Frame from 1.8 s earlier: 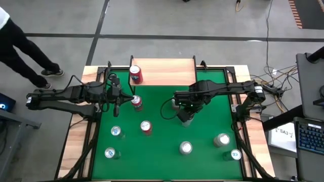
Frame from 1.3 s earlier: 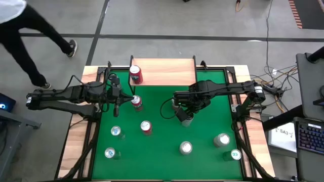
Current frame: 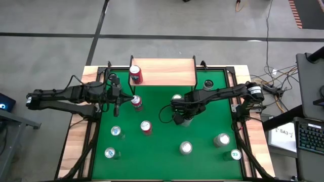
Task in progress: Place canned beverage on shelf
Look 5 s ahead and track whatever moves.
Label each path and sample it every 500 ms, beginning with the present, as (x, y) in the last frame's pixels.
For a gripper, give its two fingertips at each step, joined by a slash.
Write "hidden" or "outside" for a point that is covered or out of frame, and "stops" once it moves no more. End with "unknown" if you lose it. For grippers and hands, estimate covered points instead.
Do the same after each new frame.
tall silver can with black lid: (187, 119) (184, 118) (169, 107) (164, 95) (166, 82) (167, 90) (169, 91) (169, 89) (169, 88) (167, 85) (162, 79)
robot's left gripper: (134, 98)/(134, 98) (135, 97)/(135, 97) (139, 107)/(139, 107) (142, 108)/(141, 111) (143, 104)/(143, 108) (156, 91)/(156, 104) (166, 86)/(167, 99) (171, 86)/(174, 97) (171, 85)/(174, 93) (162, 78)/(168, 85) (157, 76)/(164, 80)
robot's right gripper: (181, 121)/(190, 116) (180, 119)/(187, 115) (169, 110)/(173, 103) (166, 94)/(168, 85) (170, 86)/(172, 78) (170, 93)/(171, 84) (172, 94)/(173, 86) (173, 95)/(175, 86) (172, 95)/(175, 84) (172, 88)/(177, 75) (172, 86)/(178, 73)

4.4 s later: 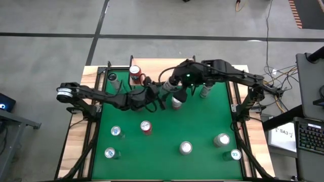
tall silver can with black lid: (169, 86) (163, 80) (159, 76) (158, 74) (157, 73) stops
robot's left gripper: (165, 81)/(170, 87) (158, 78)/(164, 82) (156, 76)/(163, 79) (154, 73)/(162, 76) (154, 73)/(162, 76) (154, 72)/(161, 75) (153, 72)/(162, 75) (153, 72)/(162, 75) (151, 70)/(161, 74) (150, 69)/(160, 72) (149, 67)/(159, 71)
robot's right gripper: (171, 90)/(176, 77) (172, 86)/(177, 73) (172, 86)/(177, 73) (172, 86)/(177, 73) (172, 86)/(177, 73) (172, 86)/(177, 73) (172, 86)/(177, 73) (171, 87)/(176, 74) (171, 87)/(176, 74) (170, 89)/(175, 76) (168, 96)/(173, 84)

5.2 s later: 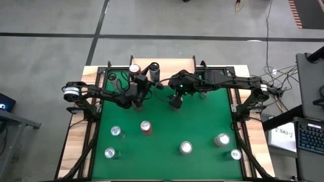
tall silver can with black lid: (155, 73) (155, 73) (155, 73) (155, 72) (156, 71) (156, 70) (157, 68) (158, 66) (158, 65) (157, 63) (157, 62)
robot's left gripper: (149, 66)/(159, 69) (148, 59)/(159, 63) (142, 75)/(149, 84) (126, 104)/(126, 108) (123, 103)/(123, 105) (124, 104)/(124, 106) (124, 104)/(124, 105) (124, 96)/(124, 98) stops
robot's right gripper: (168, 97)/(172, 85) (167, 96)/(172, 84) (161, 100)/(165, 88) (149, 88)/(151, 86) (153, 78)/(153, 78) (154, 77)/(154, 77) (156, 72)/(156, 72) (159, 78)/(159, 78) (159, 71)/(159, 71) (159, 71)/(159, 71) (158, 68)/(158, 68)

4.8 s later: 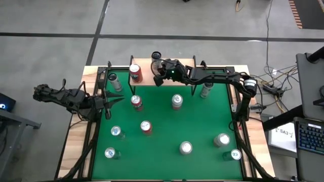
tall silver can with black lid: (157, 63) (156, 61) (156, 60) (156, 59) (156, 58) stops
robot's left gripper: (124, 96)/(124, 98) (124, 96)/(124, 98) (124, 96)/(124, 98) (124, 96)/(125, 98) (124, 96)/(125, 98) (125, 96)/(125, 98) (125, 96)/(125, 98) (125, 96)/(125, 98) (126, 97)/(126, 98) (132, 100)/(132, 102) (136, 103)/(136, 105)
robot's right gripper: (158, 68)/(158, 68) (157, 69)/(157, 69) (157, 68)/(157, 68) (158, 66)/(158, 66) (158, 65)/(158, 65) (157, 65)/(157, 65) (156, 62)/(156, 62) (155, 64)/(155, 64) (155, 74)/(155, 74) (162, 91)/(162, 91) (172, 106)/(172, 106)

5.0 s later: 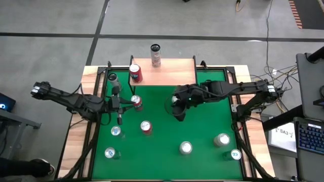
robot's left gripper: (136, 103)/(136, 105) (138, 109)/(138, 110) (139, 119)/(139, 121) (140, 132)/(139, 134) (140, 135)/(140, 137) (141, 133)/(141, 135) (142, 127)/(142, 128) (143, 127)/(143, 128) (144, 123)/(144, 124) (145, 119)/(145, 120) (145, 119)/(145, 120)
robot's right gripper: (172, 106)/(172, 106) (180, 115)/(180, 115) (179, 124)/(179, 124) (179, 131)/(179, 131) (179, 133)/(179, 133) (177, 125)/(177, 125) (177, 122)/(177, 122) (196, 118)/(196, 118) (198, 113)/(198, 113) (205, 117)/(205, 117) (217, 124)/(217, 124)

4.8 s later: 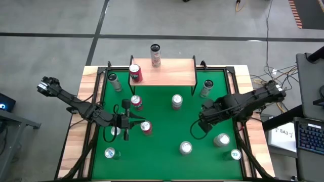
white and pink can: (221, 141) (221, 141) (221, 141) (221, 141) (221, 141) (221, 141) (221, 141) hidden hidden (198, 111) (188, 107)
robot's right gripper: (212, 120)/(212, 120) (225, 131)/(225, 131) (223, 139)/(223, 139) (222, 139)/(222, 139) (217, 141)/(227, 138) (218, 142)/(230, 137) (216, 144)/(227, 139) (215, 144)/(225, 139) (216, 143)/(225, 139) (204, 123)/(212, 118) (184, 110)/(188, 100)

